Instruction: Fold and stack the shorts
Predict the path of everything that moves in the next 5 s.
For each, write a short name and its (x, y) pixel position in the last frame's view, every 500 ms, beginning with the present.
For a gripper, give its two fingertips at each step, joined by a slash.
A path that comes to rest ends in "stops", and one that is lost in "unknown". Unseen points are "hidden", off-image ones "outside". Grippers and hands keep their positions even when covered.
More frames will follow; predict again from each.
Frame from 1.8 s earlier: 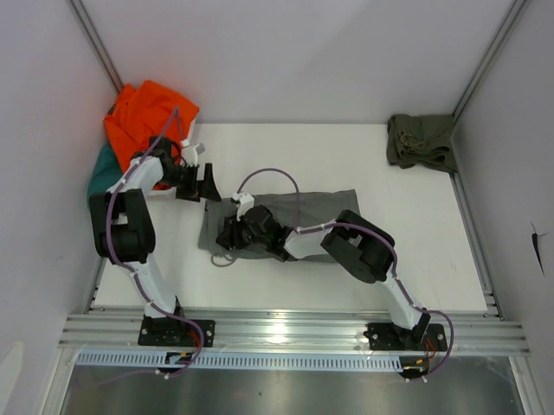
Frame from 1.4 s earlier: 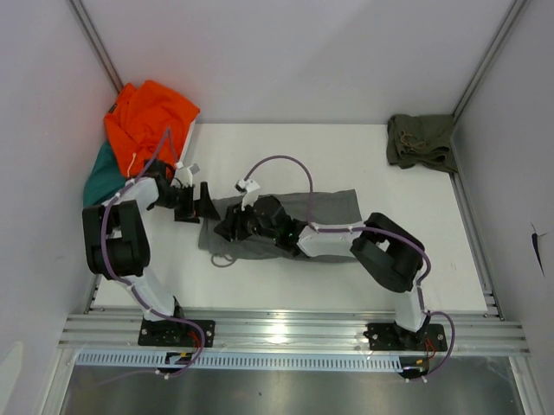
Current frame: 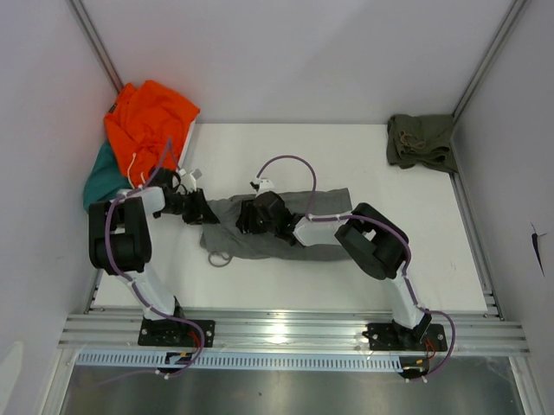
grey shorts: (279, 226) (277, 225) (276, 225) (270, 227) (272, 226) (276, 222) (281, 220) (282, 220) (283, 220) (263, 218) (255, 216)
robot's left gripper: (217, 222)/(219, 222) (216, 222)/(216, 222) (211, 213)/(211, 213) (208, 203)/(219, 205) (201, 205)/(224, 208) (195, 217)/(217, 216) (203, 219)/(222, 214) (213, 219)/(216, 218) (214, 218)/(214, 218) (195, 201)/(195, 201) (188, 196)/(188, 196)
robot's right gripper: (237, 225)/(249, 222) (238, 224)/(251, 222) (236, 224)/(251, 222) (242, 226)/(258, 223) (248, 223)/(264, 221) (255, 217)/(270, 215) (255, 217)/(270, 216) (257, 219)/(271, 218) (257, 220)/(271, 218) (239, 219)/(253, 216) (248, 222)/(261, 219)

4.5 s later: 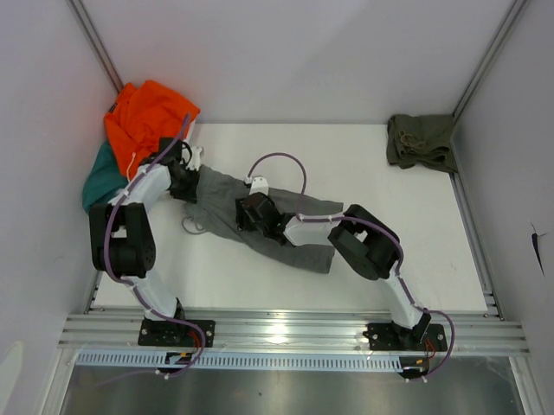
grey shorts: (261, 218) (255, 216) (252, 216) (250, 214) (250, 212) (250, 211) (250, 210) (252, 209) (257, 205) (264, 209) (271, 209)
robot's left gripper: (194, 201)/(194, 201) (187, 195)/(187, 195) (195, 192)/(195, 192) (205, 190)/(205, 190) (214, 182)/(214, 182) (217, 185)/(217, 185) (218, 183)/(218, 183) (218, 178)/(218, 178) (226, 170)/(226, 170) (241, 176)/(241, 176) (269, 186)/(269, 186)
robot's right gripper: (239, 219)/(253, 216) (250, 222)/(262, 219) (250, 219)/(251, 219) (238, 213)/(238, 213) (234, 212)/(234, 212) (236, 211)/(236, 211) (241, 210)/(241, 210) (247, 195)/(247, 195) (284, 201)/(284, 201) (309, 218)/(309, 218) (303, 216)/(304, 216)

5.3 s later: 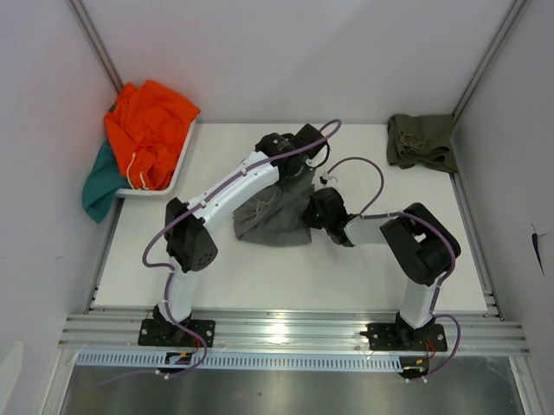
robot's left gripper: (279, 183)/(279, 183) (273, 191)/(273, 191) (261, 192)/(261, 192) (271, 193)/(295, 210) (250, 180)/(275, 193) (249, 177)/(274, 187) (249, 185)/(275, 193) (260, 187)/(287, 193) (263, 188)/(287, 190) (267, 190)/(289, 192) (272, 192)/(292, 195)
robot's right gripper: (302, 216)/(303, 216) (308, 218)/(308, 218) (309, 219)/(309, 219) (316, 218)/(318, 218) (316, 208)/(332, 213) (295, 199)/(313, 204) (299, 205)/(303, 207) stops

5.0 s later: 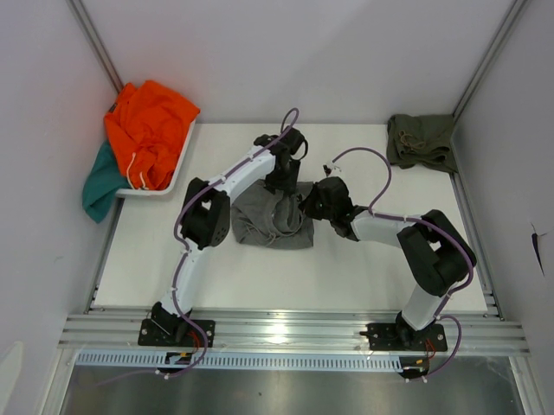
robot's left gripper: (276, 193)/(289, 196) (283, 194)/(283, 194) (279, 187)/(279, 187) (275, 177)/(275, 177) (250, 185)/(277, 188) (258, 191)/(284, 195) (259, 197)/(280, 201) (268, 200)/(268, 200) stops
robot's right gripper: (300, 206)/(300, 206) (300, 206)/(300, 206) (297, 204)/(297, 204) (286, 192)/(286, 192) (288, 195)/(288, 195) (290, 197)/(290, 197) (291, 199)/(291, 199) (291, 200)/(291, 200) (278, 196)/(278, 196) (273, 195)/(273, 195) (272, 194)/(272, 194)

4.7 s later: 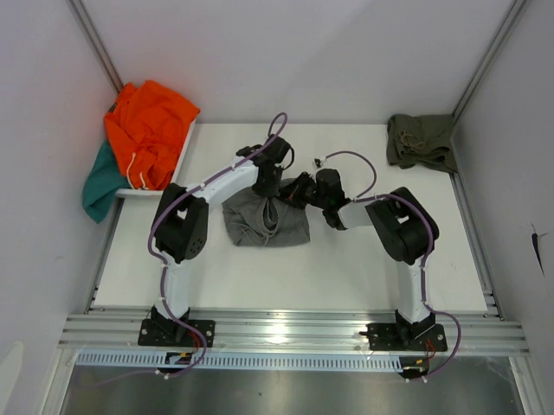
robot's left gripper: (270, 197)/(270, 198) (263, 189)/(265, 190) (274, 180)/(277, 181) (283, 191)/(306, 198) (276, 172)/(303, 175) (251, 158)/(276, 160) (248, 184)/(271, 189) (250, 195)/(271, 201) (249, 192)/(269, 198) (254, 185)/(273, 188) (255, 189)/(273, 191)
robot's right gripper: (273, 194)/(273, 194) (267, 186)/(267, 186) (274, 179)/(274, 179) (291, 195)/(294, 200) (296, 192)/(304, 202) (297, 188)/(308, 196) (294, 194)/(295, 194) (297, 195)/(308, 199) (297, 182)/(306, 183) (289, 216)/(291, 218) (289, 206)/(291, 207)

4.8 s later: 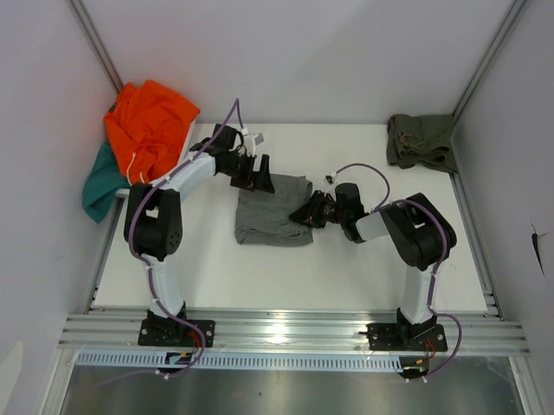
grey shorts: (274, 210) (275, 210) (276, 209) (276, 209) (276, 209) (276, 210) (276, 210) (277, 208) (290, 194) (334, 150) (361, 137)
robot's left gripper: (255, 189)/(274, 191) (250, 190)/(269, 193) (248, 193)/(267, 198) (252, 197)/(271, 204) (261, 196)/(281, 205) (252, 202)/(274, 214) (255, 208)/(276, 220) (256, 210)/(277, 222) (257, 191)/(278, 204) (246, 193)/(266, 205) (243, 197)/(263, 209)
robot's right gripper: (290, 216)/(292, 217) (288, 179)/(290, 181) (290, 182)/(297, 188) (300, 174)/(315, 180) (304, 212)/(320, 221) (293, 209)/(307, 219) (289, 209)/(298, 216) (289, 208)/(291, 209) (299, 197)/(301, 198) (344, 147)/(346, 149) (372, 131)/(373, 133)

